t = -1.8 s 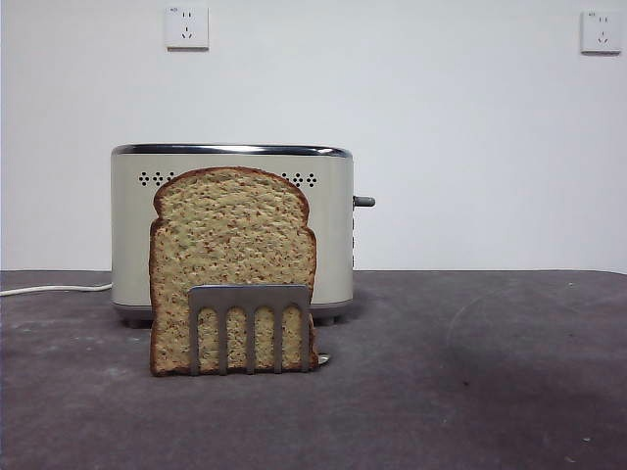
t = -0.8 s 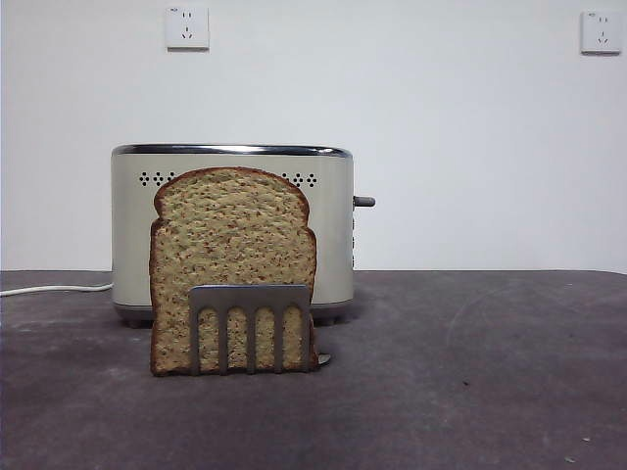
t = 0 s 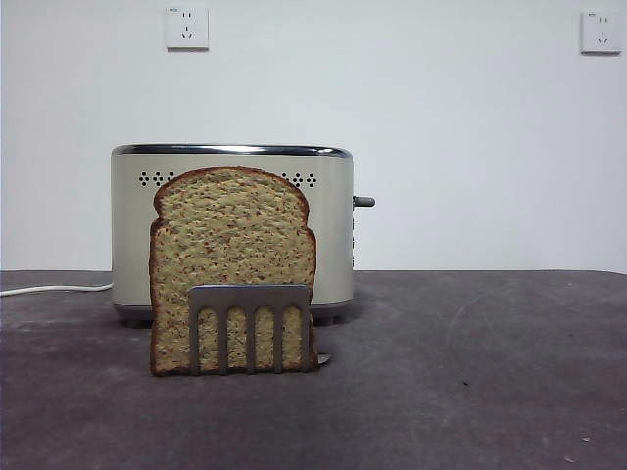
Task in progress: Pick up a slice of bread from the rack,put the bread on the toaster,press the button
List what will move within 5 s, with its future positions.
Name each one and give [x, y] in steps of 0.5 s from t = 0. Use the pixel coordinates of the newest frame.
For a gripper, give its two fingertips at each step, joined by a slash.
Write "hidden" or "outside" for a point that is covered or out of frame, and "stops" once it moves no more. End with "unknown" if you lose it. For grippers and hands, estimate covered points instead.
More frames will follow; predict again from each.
slice of bread: [233, 271] [233, 271] [233, 271] [233, 271] [232, 272] [228, 259] [239, 69] [227, 17] [229, 67] [234, 129] [236, 158]
left gripper: outside outside outside [229, 167]/[234, 156] [236, 211]/[237, 206] [232, 200]/[233, 195] outside outside [231, 50]/[233, 47] [232, 90]/[234, 87] [240, 108]/[240, 108]

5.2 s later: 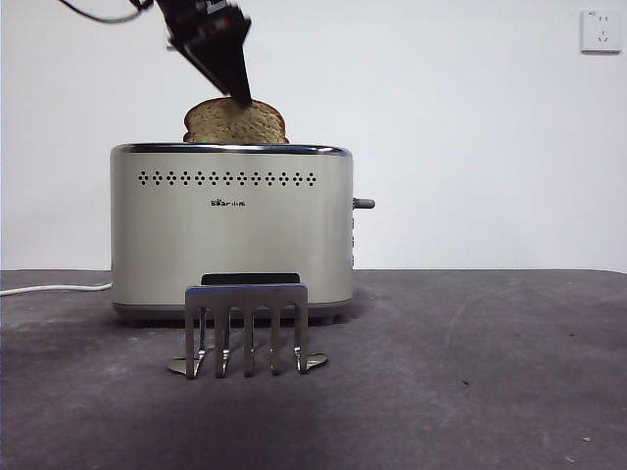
slice of bread: [237, 162] [237, 162] [237, 162] [237, 162] [237, 172] [237, 193] [237, 201] [235, 179] [233, 161] stops
gray toaster lever: [364, 204] [364, 204] [364, 204] [365, 204] [365, 215] [365, 237] [364, 246] [364, 217] [364, 202] stops
right gripper: outside [425, 54]/[427, 57] [374, 129]/[376, 131] [364, 182]/[366, 183] [363, 205]/[365, 206] [363, 227]/[365, 228] [363, 236]/[365, 237] [373, 213]/[375, 214] outside outside outside

